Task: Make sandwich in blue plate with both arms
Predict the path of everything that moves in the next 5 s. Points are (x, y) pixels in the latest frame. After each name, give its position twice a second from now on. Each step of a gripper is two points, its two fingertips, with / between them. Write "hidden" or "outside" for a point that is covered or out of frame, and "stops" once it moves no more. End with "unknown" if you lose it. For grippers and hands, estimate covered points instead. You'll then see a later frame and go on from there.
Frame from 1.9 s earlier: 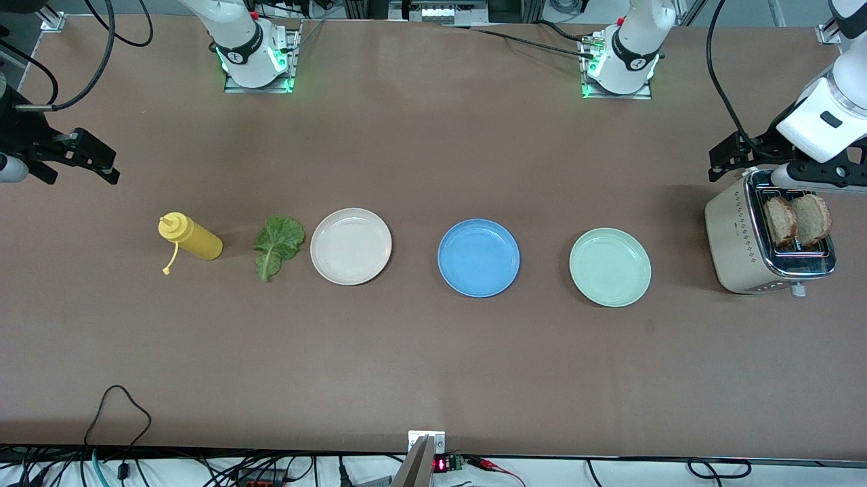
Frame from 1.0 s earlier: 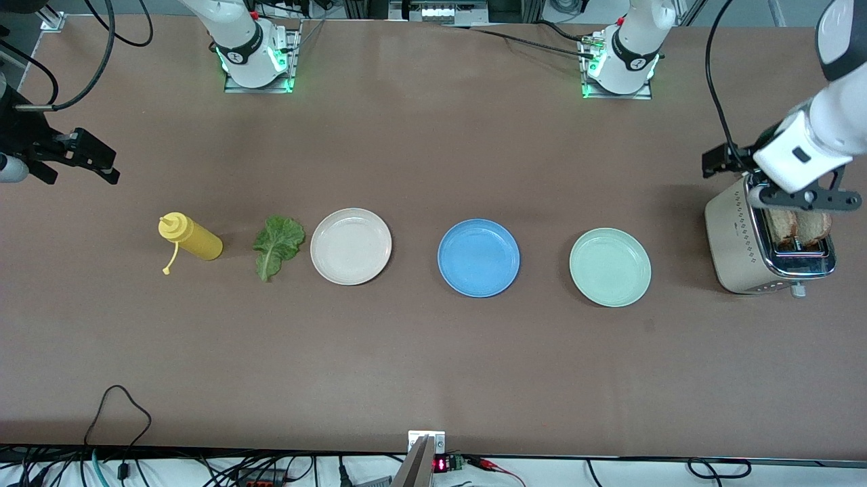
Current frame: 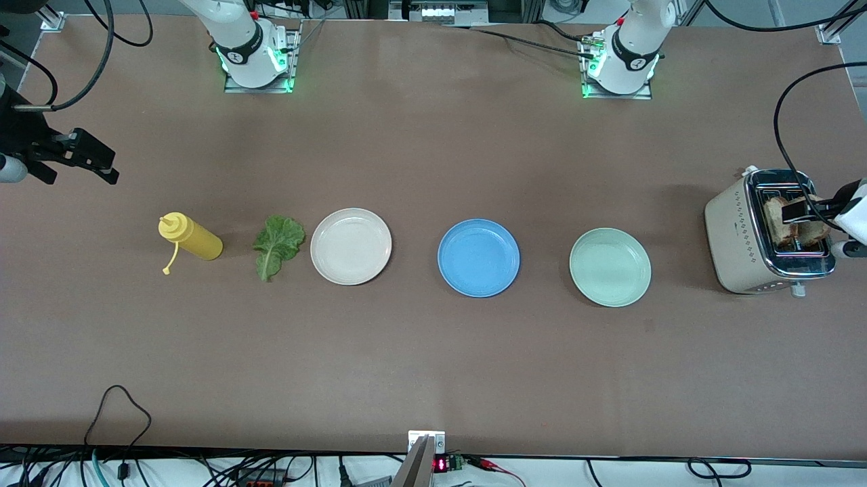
bread slice: (779, 223) (779, 223) (779, 222) (779, 219) (763, 216) (746, 213) (644, 214) (526, 216) (482, 236) (475, 246) (477, 251)
robot's left gripper: (785, 218)/(836, 217) (771, 223)/(815, 222) (765, 220)/(792, 220) (776, 219)/(780, 219) (818, 196)/(822, 196) (784, 199)/(789, 200) (642, 206)/(646, 208) (519, 207)/(522, 209) (496, 238)/(498, 239) (488, 245)/(489, 247) (484, 248)/(486, 250)
robot's right gripper: (56, 180)/(113, 180) (55, 180)/(112, 180) (55, 180)/(112, 180) (55, 180)/(112, 180) (55, 180)/(112, 180) (55, 180)/(112, 180) (55, 180)/(113, 180) (59, 180)/(116, 181) (162, 219)/(209, 214) (226, 262)/(264, 258) (247, 271)/(280, 268)

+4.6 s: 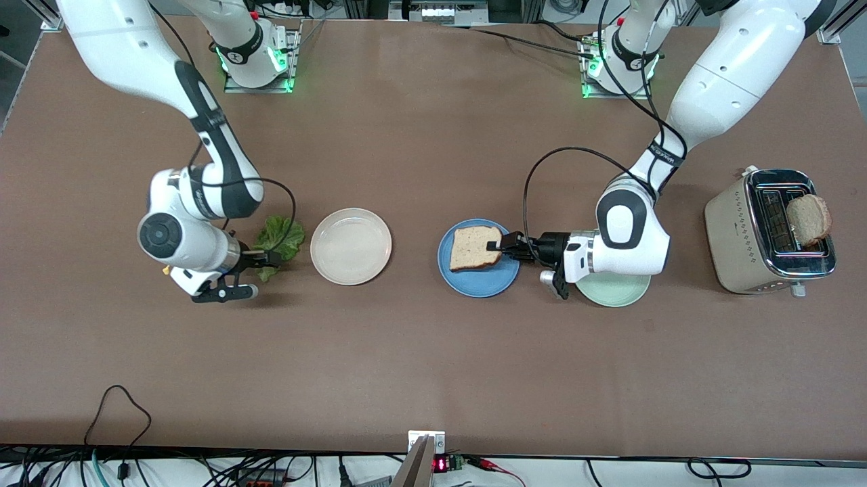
green lettuce leaf: (278, 245) (277, 243) (277, 240) (281, 230) hidden hidden hidden hidden (484, 258) stops
robot's left gripper: (488, 246)/(489, 248) (484, 248)/(487, 252) (508, 241)/(524, 263) (557, 227)/(582, 255) (618, 214)/(650, 241) (686, 175)/(733, 200) (720, 179)/(777, 192) (712, 178)/(766, 187) stops
robot's right gripper: (237, 268)/(273, 265) (252, 271)/(277, 269) (263, 273)/(265, 273) (279, 258)/(280, 257) (363, 230)/(364, 229) (441, 229)/(442, 227) (477, 250)/(478, 249) (494, 248)/(495, 246) (479, 272)/(488, 259) (443, 292)/(469, 260) (341, 272)/(379, 242)

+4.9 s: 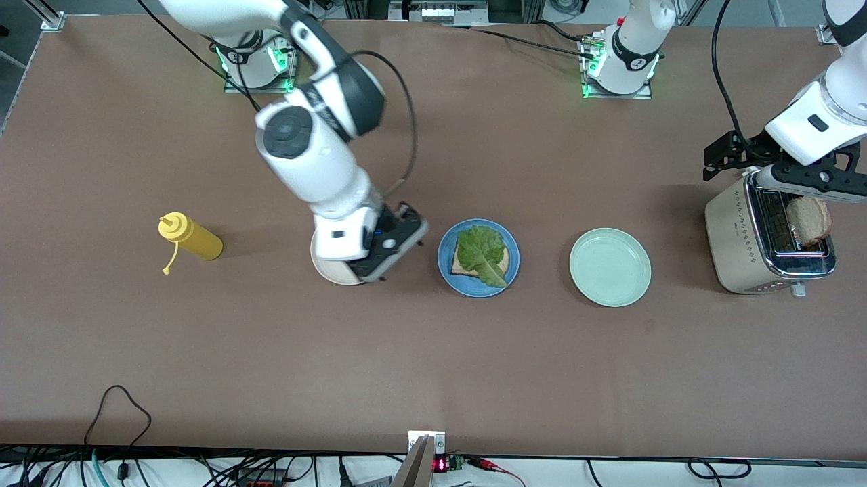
yellow mustard bottle: (191, 237) (191, 237) (191, 237) (191, 237) (191, 237) (191, 237) (191, 237) (191, 237) (192, 241) (203, 253) (243, 270)
robot's right gripper: (380, 278)/(415, 246) (246, 273)/(289, 249) (147, 287)/(181, 255) (116, 272)/(132, 232) (118, 250)/(128, 209) (156, 253)/(166, 216) (176, 253)/(186, 219) (186, 253)/(195, 219) (198, 251)/(204, 223) (219, 259)/(220, 239) (256, 279)/(256, 259)

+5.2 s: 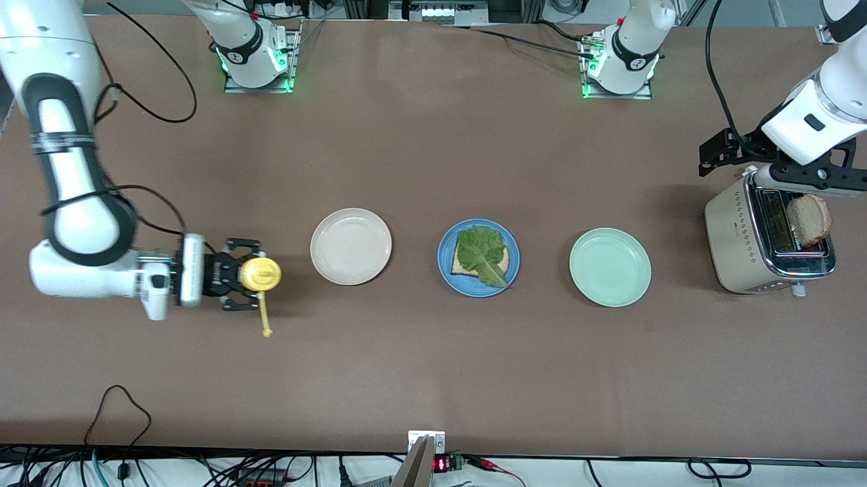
yellow mustard bottle: (259, 275) (339, 279) (366, 270) (388, 261) (403, 256) (400, 261) (370, 272) (290, 275) (212, 254) (196, 249) (196, 247)
robot's left gripper: (702, 171)/(756, 177) (702, 171)/(756, 177) (702, 171)/(756, 177) (703, 171)/(756, 177) (703, 171)/(756, 177) (703, 171)/(756, 177) (704, 172)/(757, 177) (731, 184)/(781, 184) (791, 206)/(836, 204) (817, 215)/(857, 219) (809, 215)/(834, 219)
robot's right gripper: (280, 286)/(280, 267) (347, 292)/(350, 274) (379, 286)/(382, 270) (399, 279)/(400, 264) (413, 273)/(413, 259) (412, 276)/(411, 262) (380, 292)/(382, 277) (293, 289)/(296, 270) (226, 267)/(226, 249) (212, 255)/(212, 239) (212, 253)/(213, 237)

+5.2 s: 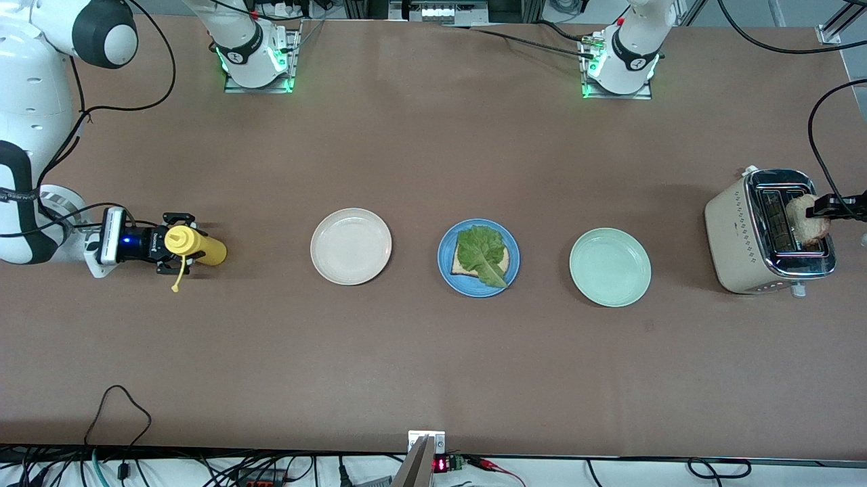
bread slice: (807, 221) (827, 211) (837, 203) (735, 209) (618, 208) (526, 215) (494, 248) (481, 247) stops
robot's left gripper: (807, 213)/(825, 216) (816, 214)/(821, 214) outside (785, 192)/(789, 194) (627, 187)/(630, 189) (545, 214)/(547, 215) (515, 245)/(516, 246) (504, 241)/(504, 242) (497, 236)/(500, 242) (516, 232)/(527, 253) (557, 221)/(581, 246)
robot's right gripper: (209, 253)/(211, 235) (199, 255)/(202, 225) (153, 253)/(156, 218) (108, 259)/(114, 217) (89, 242)/(117, 201) (94, 247)/(136, 218) (115, 250)/(157, 229) (123, 247)/(166, 232) (111, 226)/(160, 215) (110, 194)/(162, 186) (97, 185)/(151, 179)

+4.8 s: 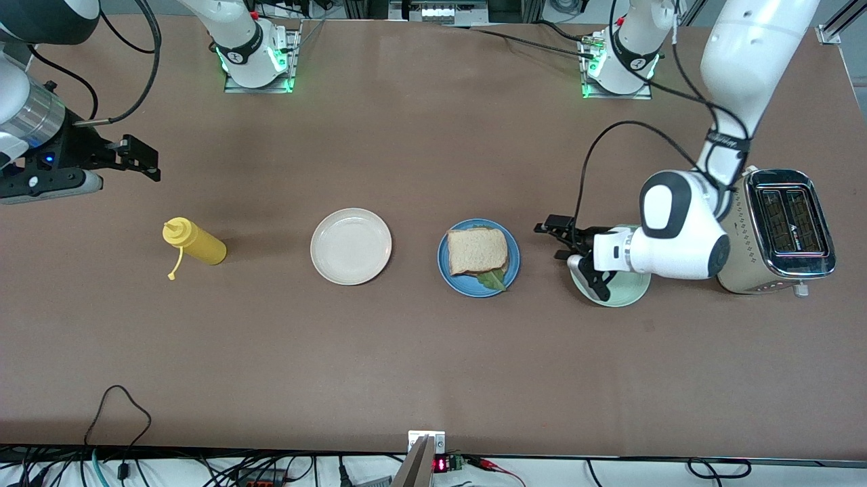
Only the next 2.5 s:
robot's left gripper: (538, 228)/(557, 252) (591, 213)/(620, 239) (663, 161)/(706, 188) (700, 170)/(756, 180) (701, 164)/(756, 171) (701, 160)/(755, 168)
robot's right gripper: (103, 185)/(156, 178) (82, 175)/(136, 172) (76, 166)/(131, 164) (69, 172)/(125, 170) stops

